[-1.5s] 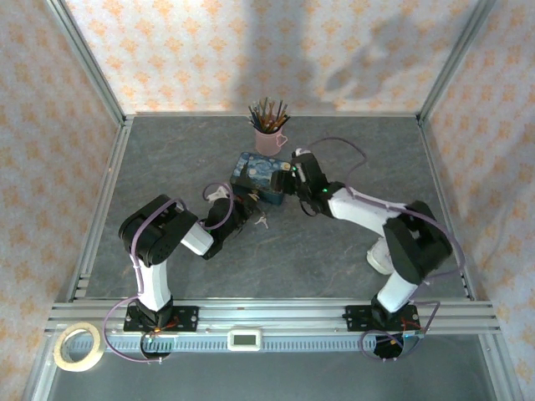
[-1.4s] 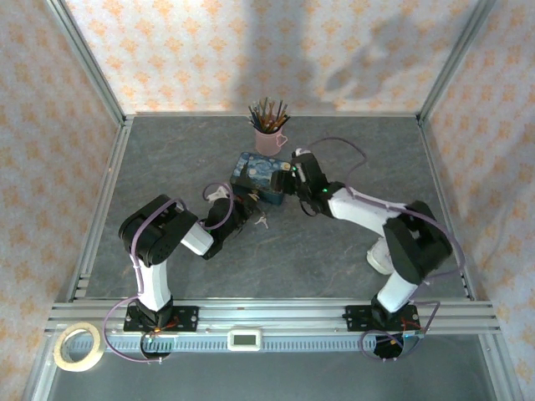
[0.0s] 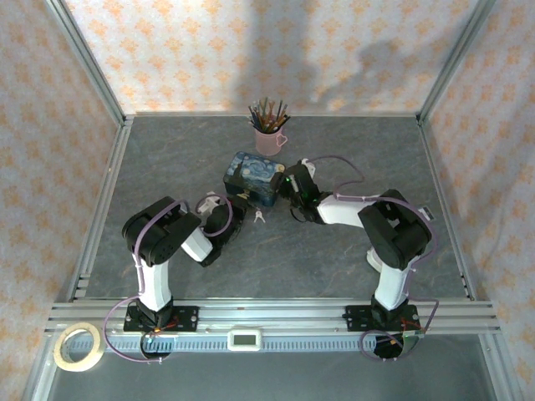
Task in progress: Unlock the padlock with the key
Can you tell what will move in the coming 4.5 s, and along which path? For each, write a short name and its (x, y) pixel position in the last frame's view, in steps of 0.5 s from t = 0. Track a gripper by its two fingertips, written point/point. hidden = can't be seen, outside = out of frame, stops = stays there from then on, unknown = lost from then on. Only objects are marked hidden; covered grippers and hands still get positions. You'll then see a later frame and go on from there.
small black padlock: (252, 203) (243, 210) (235, 212) (228, 212) (225, 238) (233, 244) stops
silver keys on ring: (259, 216) (252, 217) (246, 216) (237, 218) (230, 244) (237, 251) stops
robot's left gripper: (243, 197)/(243, 197) (238, 198)/(238, 198) (228, 204)/(228, 204) (226, 202)/(226, 202) (223, 230)/(223, 230) (228, 231)/(237, 228) (184, 194)/(207, 182) (140, 190)/(166, 175) (137, 196)/(163, 182) (144, 193)/(173, 183)
robot's right gripper: (277, 179)/(289, 185) (277, 179)/(289, 186) (280, 180)/(293, 186) (286, 170)/(306, 173) (299, 182)/(328, 186) (315, 181)/(343, 187) (364, 181)/(392, 191) stops

